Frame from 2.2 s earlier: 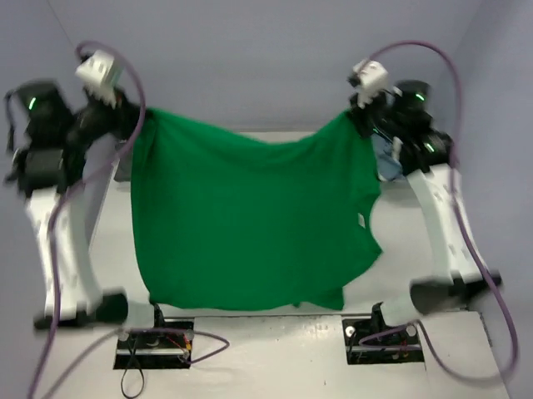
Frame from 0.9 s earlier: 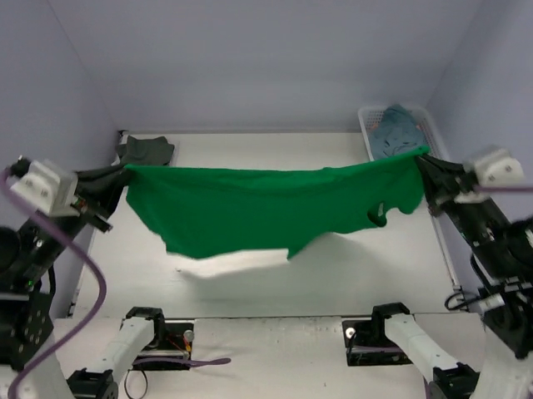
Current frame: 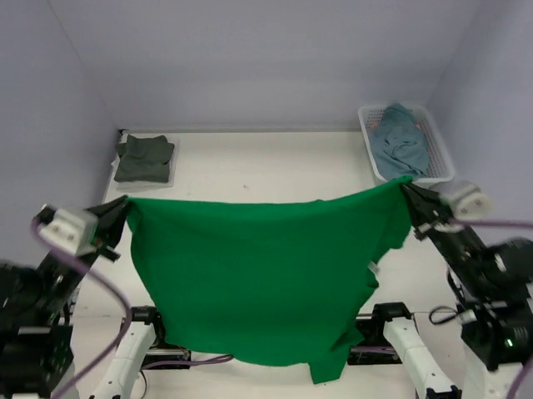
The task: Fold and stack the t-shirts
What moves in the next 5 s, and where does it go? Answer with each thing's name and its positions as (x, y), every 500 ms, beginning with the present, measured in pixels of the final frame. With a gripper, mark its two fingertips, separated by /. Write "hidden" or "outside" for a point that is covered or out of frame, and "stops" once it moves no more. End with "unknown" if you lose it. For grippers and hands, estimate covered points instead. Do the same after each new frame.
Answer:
green t-shirt: (266, 274) (275, 237) (271, 239) (271, 240) (271, 240) (271, 240) (271, 240) (271, 240) (271, 239) (274, 236) (276, 233)
left gripper: (127, 198)/(130, 204) (168, 173)/(167, 178) (188, 185)/(184, 188) (190, 186)/(187, 188) (189, 190)/(185, 193) (191, 196)/(187, 198) (191, 196)/(187, 198) (191, 196)/(187, 198) (191, 200)/(187, 201) stops
right gripper: (406, 182)/(401, 187) (355, 155)/(358, 160) (327, 162)/(331, 165) (318, 181)/(323, 185) (310, 199)/(320, 206) (315, 198)/(324, 204) (318, 196)/(325, 196) (320, 192)/(324, 192) (321, 185)/(325, 185) (322, 177)/(327, 179) (322, 173)/(328, 176)

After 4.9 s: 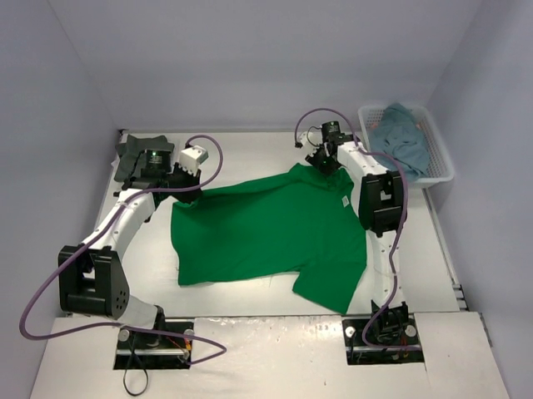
right gripper: (323, 172)/(327, 175) (323, 173)/(332, 177) (335, 173)/(344, 174) (335, 175)/(345, 176) (332, 178)/(342, 178) (334, 182)/(344, 181) (332, 179)/(340, 179) (331, 176)/(338, 176) (333, 172)/(339, 173) (334, 169)/(339, 170) (335, 164)/(339, 167)

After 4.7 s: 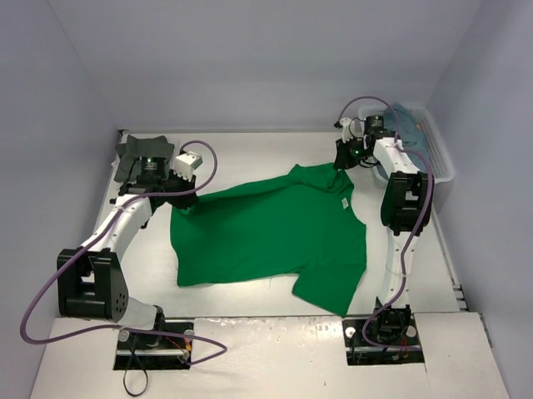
green t-shirt: (276, 234) (276, 234) (275, 233) (274, 226) (272, 219) (272, 217) (272, 219) (273, 223) (273, 231) (273, 235) (273, 236)
left gripper: (187, 206)/(182, 208) (185, 206)/(181, 207) (184, 202)/(180, 204) (185, 183)/(181, 184) (186, 163)/(182, 165) (187, 157)/(183, 158) (185, 167)/(181, 169) (186, 176)/(181, 177) (183, 188)/(179, 190) (192, 208)/(187, 209) (189, 214)/(184, 216)
right gripper: (335, 167)/(339, 169) (336, 163)/(339, 166) (335, 156)/(339, 160) (329, 141)/(333, 145) (323, 125)/(326, 129) (316, 124)/(320, 128) (318, 141)/(322, 144) (326, 134)/(329, 139) (328, 157)/(332, 161) (329, 184)/(333, 187) (330, 196)/(335, 199)

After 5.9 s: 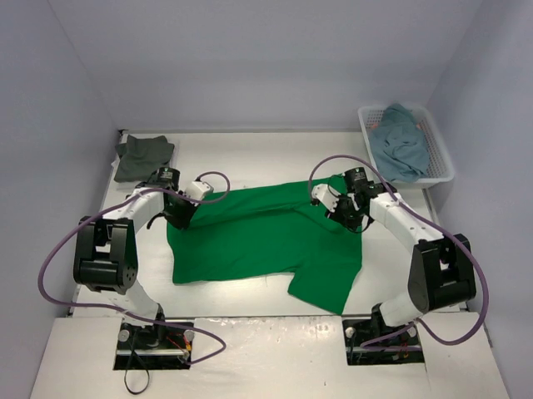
left gripper: (183, 227)/(179, 228) (184, 230)/(180, 230) (185, 233)/(181, 233) (186, 235)/(181, 235) (185, 235)/(181, 235) (185, 235)/(181, 235) (185, 235)/(180, 235) (186, 236)/(178, 234) (186, 237)/(175, 234) (190, 240)/(180, 237) (194, 243)/(186, 241)
right gripper: (331, 218)/(337, 222) (319, 212)/(326, 215) (308, 207)/(315, 207) (300, 203)/(306, 202) (305, 211)/(312, 210) (310, 218)/(317, 218) (314, 226)/(321, 226) (314, 232)/(323, 234) (315, 239)/(325, 242) (315, 242)/(324, 244) (315, 244)/(323, 245)

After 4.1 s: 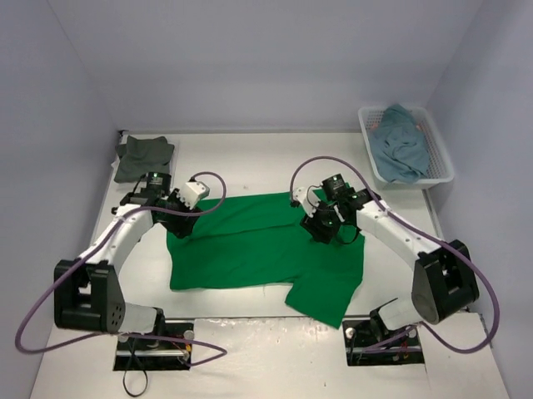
green t-shirt: (272, 245) (272, 245) (272, 245) (272, 244) (273, 232) (273, 218) stops
left gripper: (187, 237)/(175, 234) (191, 240)/(181, 238) (195, 244)/(187, 242) (199, 242)/(193, 241) (202, 233)/(197, 232) (202, 214)/(196, 213) (201, 210)/(191, 209) (198, 234)/(188, 235) (194, 258)/(184, 260) (192, 271)/(183, 273) (192, 266)/(186, 266)
right gripper: (315, 239)/(326, 243) (315, 242)/(324, 244) (315, 245)/(323, 245) (316, 242)/(322, 242) (316, 226)/(321, 225) (316, 209)/(324, 211) (315, 218)/(324, 220) (309, 245)/(315, 243) (303, 272)/(305, 266) (299, 289)/(300, 280) (298, 291)/(299, 281)

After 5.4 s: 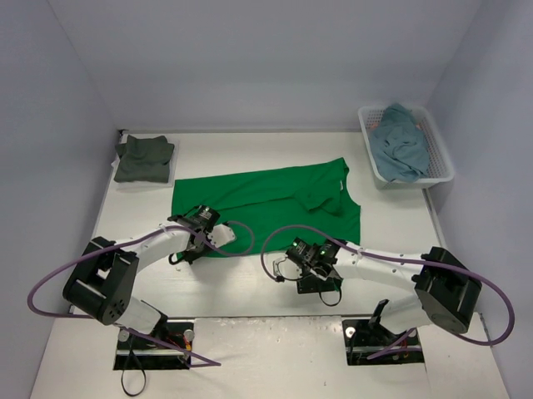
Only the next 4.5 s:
green t-shirt: (273, 216) (273, 216) (273, 216) (273, 216) (270, 213) (267, 209) (266, 206) (266, 202) (265, 198) (265, 196)
left gripper: (192, 263)/(187, 261) (192, 262)/(187, 260) (192, 262)/(187, 260) (192, 262)/(187, 260) (191, 260)/(187, 258) (190, 258)/(186, 257) (190, 248)/(186, 246) (190, 231)/(186, 230) (190, 214)/(186, 213) (193, 209)/(189, 208)
right gripper: (298, 292)/(298, 282) (291, 300)/(290, 288) (292, 302)/(291, 290) (296, 295)/(295, 288) (300, 270)/(302, 265) (305, 245)/(308, 240) (304, 226)/(308, 223) (301, 205)/(305, 202) (299, 183)/(303, 182) (298, 177)/(303, 177)

